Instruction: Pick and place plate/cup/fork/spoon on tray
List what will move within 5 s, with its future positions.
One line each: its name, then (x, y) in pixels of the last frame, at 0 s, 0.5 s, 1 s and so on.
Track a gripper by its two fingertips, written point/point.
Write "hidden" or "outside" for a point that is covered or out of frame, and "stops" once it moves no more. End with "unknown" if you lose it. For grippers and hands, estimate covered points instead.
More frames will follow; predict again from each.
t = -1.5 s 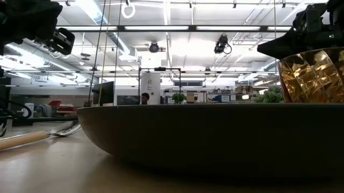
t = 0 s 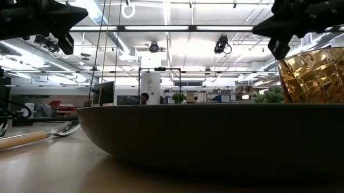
gold faceted cup: (318, 100) (318, 100) (318, 100) (318, 100) (317, 100) (309, 94) (297, 78) (242, 84) (235, 98) (237, 106) (238, 107)
robot's left gripper: (88, 14)/(87, 12) (94, 32)/(93, 30) (94, 27)/(90, 19) (79, 1)/outside (82, 3)/outside (89, 38)/(83, 32) (89, 37)/(83, 31) (89, 38)/(83, 31) (93, 41)/(89, 36) stops
robot's right gripper: (253, 30)/(253, 31) (271, 36)/(271, 38) (286, 44)/(274, 55) (294, 60)/(279, 68) (294, 87)/(284, 90) (296, 87)/(295, 87) (280, 68)/(280, 69) (237, 77)/(237, 77) (238, 95)/(238, 95) (239, 101)/(241, 102) (227, 78)/(230, 80)

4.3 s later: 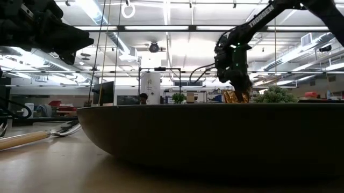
dark green plate: (234, 139) (234, 139) (234, 139) (234, 139) (234, 139) (236, 139) (238, 139) (255, 105) (252, 90) (236, 106) (233, 114)
robot's left gripper: (93, 42)/(89, 36) (93, 41)/(89, 36) (94, 43)/(90, 37) (93, 44)/(90, 37) (93, 50)/(89, 43) (92, 51)/(89, 45) stops
robot's right gripper: (239, 100)/(240, 100) (237, 90)/(239, 91) (201, 71)/(203, 74) (205, 65)/(206, 73) (253, 93)/(257, 102) (267, 112)/(273, 121) (272, 127)/(276, 131) (275, 109)/(275, 110) (280, 102)/(281, 103) (275, 106)/(276, 107) (275, 112)/(279, 113)

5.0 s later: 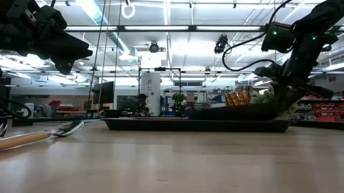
dark green plate: (233, 114) (229, 118) (229, 118) (224, 118) (221, 118) stops
robot's left gripper: (92, 53)/(89, 47) (92, 53)/(88, 47) (92, 53)/(88, 47) (92, 53)/(88, 47) (87, 47)/(82, 39) (86, 72)/(84, 66) (62, 92)/(66, 85) (57, 93)/(64, 90) (38, 121)/(57, 121) (31, 135)/(49, 136) (30, 140)/(47, 141)
robot's right gripper: (275, 112)/(279, 113) (261, 105)/(269, 109) (272, 109)/(280, 112) (260, 110)/(267, 113) (257, 108)/(263, 111) (243, 79)/(248, 80) (233, 61)/(236, 63) (246, 50)/(246, 53) (258, 41)/(255, 46) (259, 39)/(256, 44) (261, 36)/(257, 41)

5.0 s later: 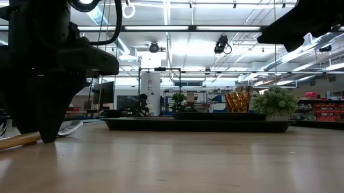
wooden-handled spoon: (35, 136) (35, 136) (40, 135) (66, 117) (142, 104) (152, 105) (152, 110) (152, 116) (152, 120) stops
robot's left gripper: (30, 140)/(47, 141) (30, 140)/(46, 141) (34, 140)/(40, 140) (88, 117)/(93, 117) (148, 103)/(152, 102) (154, 105)/(157, 104) (153, 118)/(160, 116) (147, 110)/(160, 106) (142, 120)/(153, 119) (146, 124)/(159, 122) (149, 128)/(158, 127)
robot's right gripper: (261, 36)/(257, 41) (261, 36)/(257, 41) (261, 36)/(257, 41) (260, 34)/(257, 40) (259, 30)/(256, 36) (258, 25)/(255, 32) (258, 23)/(254, 29) (258, 22)/(254, 29) (257, 18)/(253, 25) stops

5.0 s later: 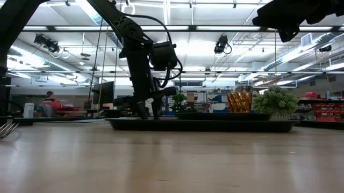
wooden-handled spoon: (153, 120) (158, 120) (160, 120) (161, 120) stops
metal fork: (3, 133) (3, 133) (3, 133) (3, 133) (3, 133) (3, 133) (3, 133) (3, 133) (3, 133) (3, 133) (13, 126)
robot's left gripper: (149, 128)/(158, 127) (158, 124)/(163, 123) (161, 123)/(166, 121) (161, 124)/(166, 123) (162, 123)/(168, 121) (160, 123)/(171, 120) (155, 100)/(168, 94) (31, 99)/(54, 93) outside outside outside
robot's right gripper: (257, 16)/(253, 23) (256, 13)/(252, 21) (256, 11)/(252, 19) outside/(255, 8) outside/(257, 6) outside/(256, 4) outside/(258, 4) outside/(262, 1) outside outside outside

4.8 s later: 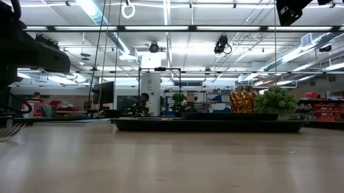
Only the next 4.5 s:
metal fork: (6, 135) (28, 110) (126, 101) (136, 112) (143, 119) (147, 120) stops
robot's left gripper: outside (41, 111)/(42, 111) (133, 98)/(134, 98) (149, 114)/(150, 113) (147, 119)/(151, 118) (153, 101)/(161, 99) (174, 62)/(175, 59) (171, 51)/(171, 51) (174, 35)/(174, 35) (190, 2)/(190, 1)
robot's right gripper: outside outside outside outside outside outside (261, 13)/(259, 15) (257, 50)/(256, 51) (258, 54)/(257, 55) (258, 54)/(257, 55)

